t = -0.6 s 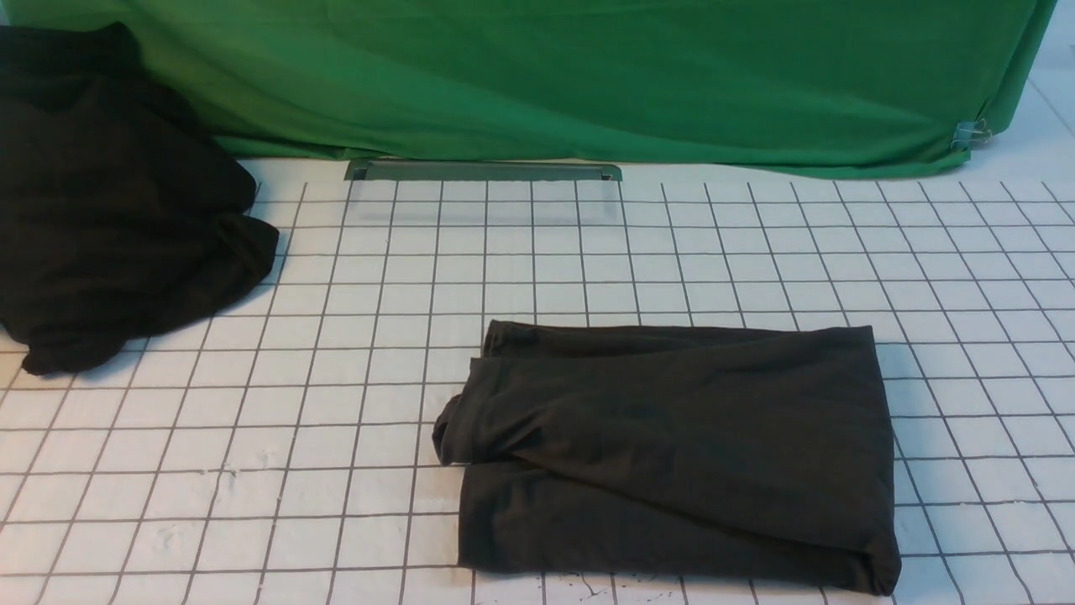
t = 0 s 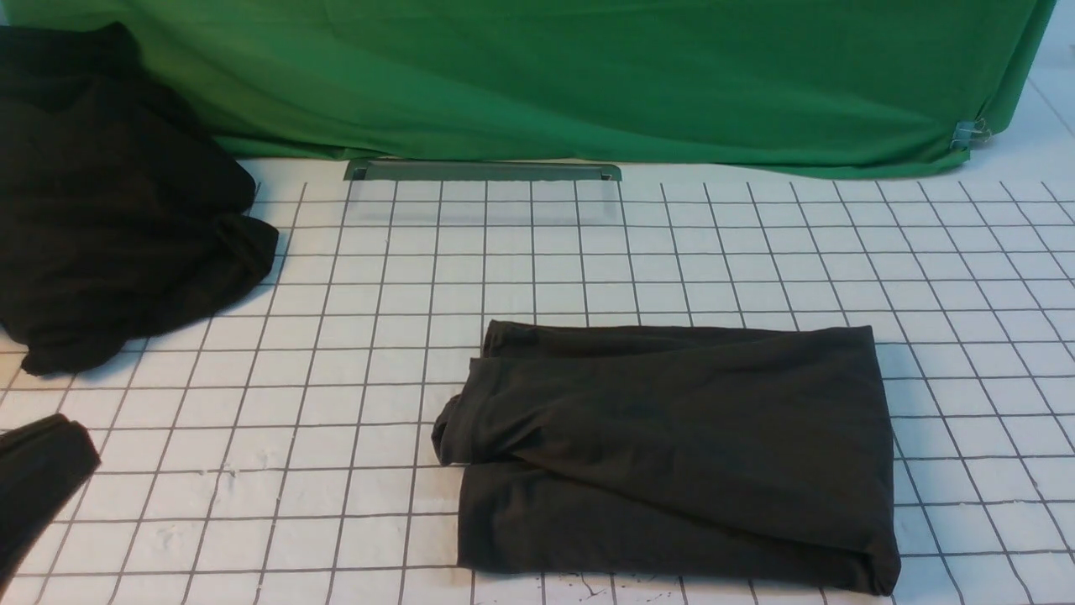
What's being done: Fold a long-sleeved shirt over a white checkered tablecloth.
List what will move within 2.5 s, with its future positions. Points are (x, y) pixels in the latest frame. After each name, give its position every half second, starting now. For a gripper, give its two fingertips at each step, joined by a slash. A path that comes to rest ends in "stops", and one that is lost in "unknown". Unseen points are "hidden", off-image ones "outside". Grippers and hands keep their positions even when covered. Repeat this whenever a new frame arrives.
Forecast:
robot's left gripper: (70, 437)/(71, 438) (96, 493)/(97, 493) outside (13, 552)/(14, 552) outside outside

